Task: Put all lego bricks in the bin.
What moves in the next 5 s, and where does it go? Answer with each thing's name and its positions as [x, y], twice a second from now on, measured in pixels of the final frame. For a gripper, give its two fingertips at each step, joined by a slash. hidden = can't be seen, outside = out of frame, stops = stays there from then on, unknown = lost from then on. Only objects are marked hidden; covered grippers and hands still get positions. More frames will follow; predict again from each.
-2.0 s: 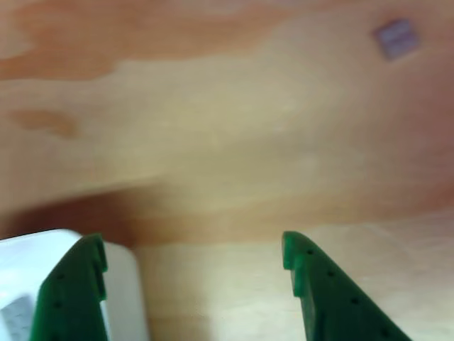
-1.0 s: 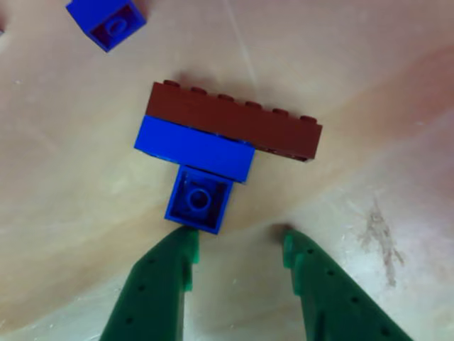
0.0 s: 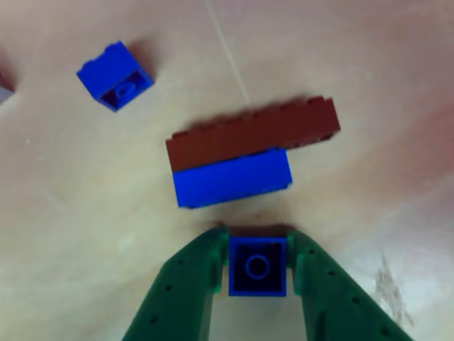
long blue brick: [233, 178] hidden hidden [209, 126] [235, 183] [270, 259] hidden hidden hidden hidden hidden
long brown brick: [253, 134] hidden hidden [189, 88] [208, 150] [232, 232] hidden hidden hidden hidden hidden
blue square brick: [116, 76] hidden hidden [85, 146] [69, 212] [65, 279] [151, 176] [237, 72] [272, 57] [229, 176] [218, 185]
gray square brick: [0, 89] hidden hidden [39, 227] hidden hidden hidden hidden [177, 98] [112, 220] [66, 252]
green gripper: [227, 228]/[289, 230] [227, 229]/[288, 231] [178, 232]/[287, 231] [96, 238]/[286, 231] [125, 235]/[288, 231] [193, 229]/[292, 230] [132, 237]/[290, 231] [70, 244]/[287, 231] [58, 244]/[286, 232] [122, 233]/[285, 232] [220, 231]/[285, 232]

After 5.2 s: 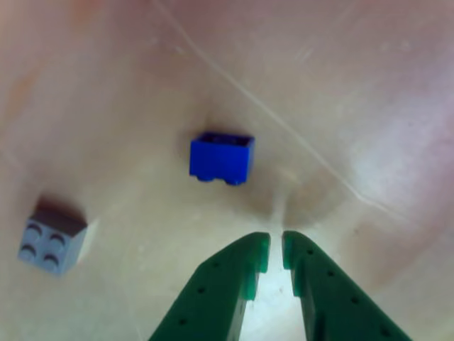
blue square brick: [222, 159] [225, 156] [192, 205] [218, 230] [259, 248] [267, 251] hidden hidden hidden hidden hidden
gray square brick: [53, 242] [80, 217] [39, 279] [55, 192] [83, 65] hidden [260, 0] [226, 78] [164, 156] [156, 197] [206, 224]
green gripper: [268, 233]/[285, 232] [175, 228]/[285, 231] [133, 230]/[285, 231] [174, 230]/[287, 231] [231, 230]/[289, 231] [242, 230]/[289, 231] [119, 240]/[287, 232] [76, 238]/[286, 231] [114, 230]/[286, 230] [138, 228]/[286, 230] [179, 227]/[286, 230]

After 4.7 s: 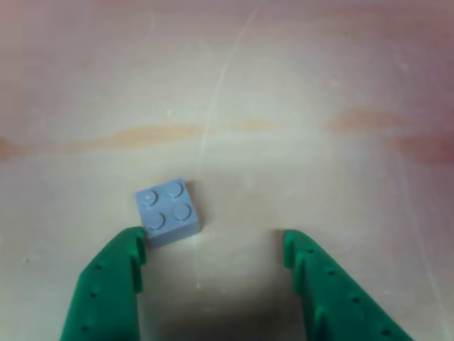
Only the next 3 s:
blue square brick: hidden hidden [192, 239] [205, 110] hidden hidden hidden
gray square brick: [168, 213] [232, 231] [258, 239] [254, 228] hidden hidden hidden
green gripper: [142, 227]/[286, 230] [203, 227]/[287, 230] [227, 228]/[287, 231] [190, 228]/[286, 232] [224, 229]/[286, 232] [259, 235]/[285, 233] [226, 230]/[286, 233]

